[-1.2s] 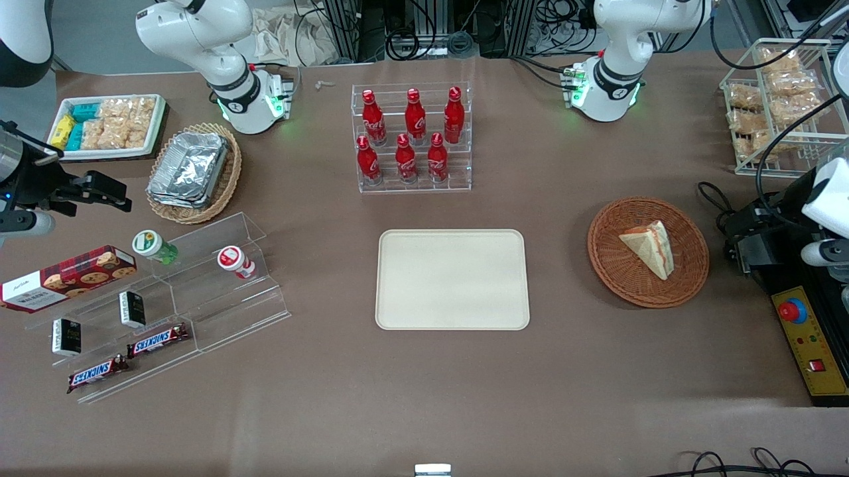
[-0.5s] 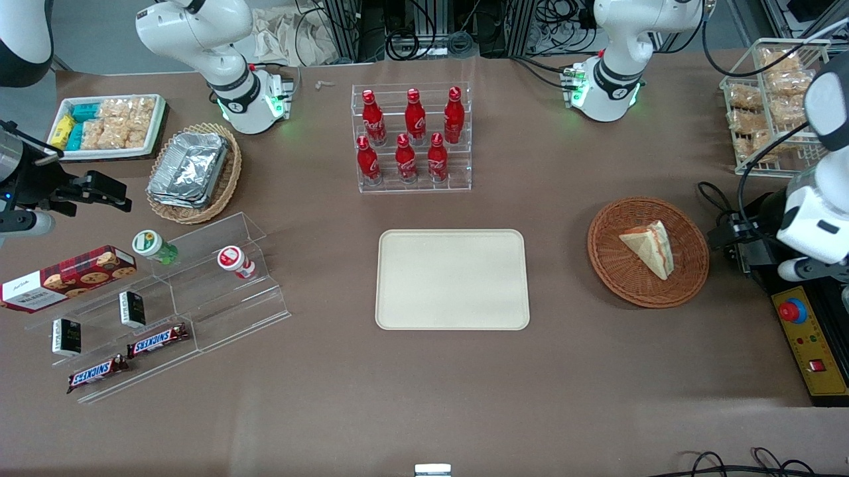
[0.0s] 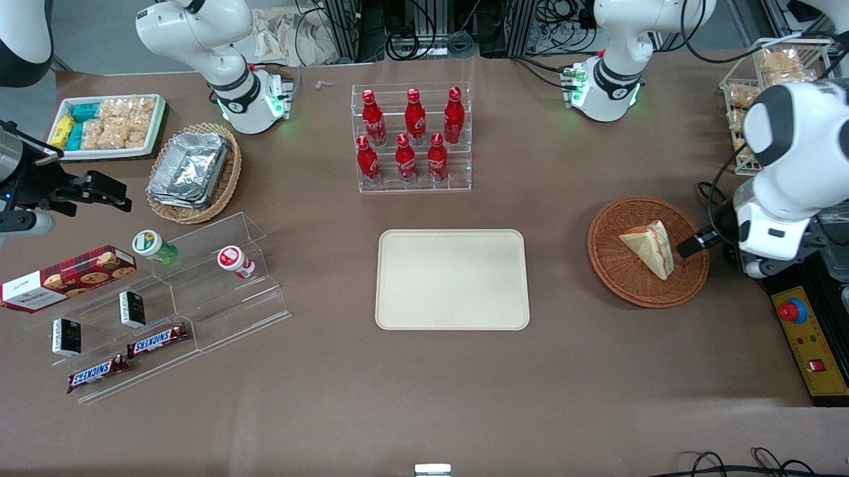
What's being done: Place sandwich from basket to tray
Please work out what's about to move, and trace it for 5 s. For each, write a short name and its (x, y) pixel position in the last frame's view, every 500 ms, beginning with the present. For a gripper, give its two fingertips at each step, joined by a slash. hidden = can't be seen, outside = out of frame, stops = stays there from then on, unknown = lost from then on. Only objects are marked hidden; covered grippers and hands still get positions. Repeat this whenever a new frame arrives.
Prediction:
triangular sandwich: (650, 248) (650, 248) (650, 248) (650, 248) (653, 247) (666, 242) (668, 228) hidden hidden hidden hidden
gripper: (682, 254)/(717, 234) (657, 254)/(685, 232) (641, 255)/(667, 234) (642, 256)/(665, 236) (649, 256)/(658, 248) (668, 245)/(673, 240) (670, 227)/(679, 223) (578, 233)/(587, 233) (527, 259)/(535, 259) (514, 271)/(522, 272) (508, 273)/(523, 274)

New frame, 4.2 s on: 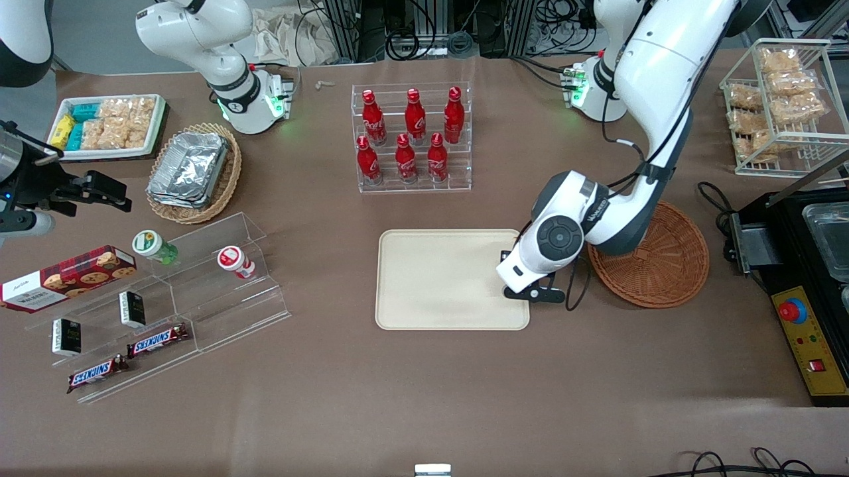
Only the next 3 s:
gripper: (520, 264)/(529, 264) (512, 272)/(519, 273) (503, 273)/(528, 275) (503, 278)/(541, 279) (533, 275)/(578, 273) (608, 266)/(657, 258) (677, 262)/(731, 260)

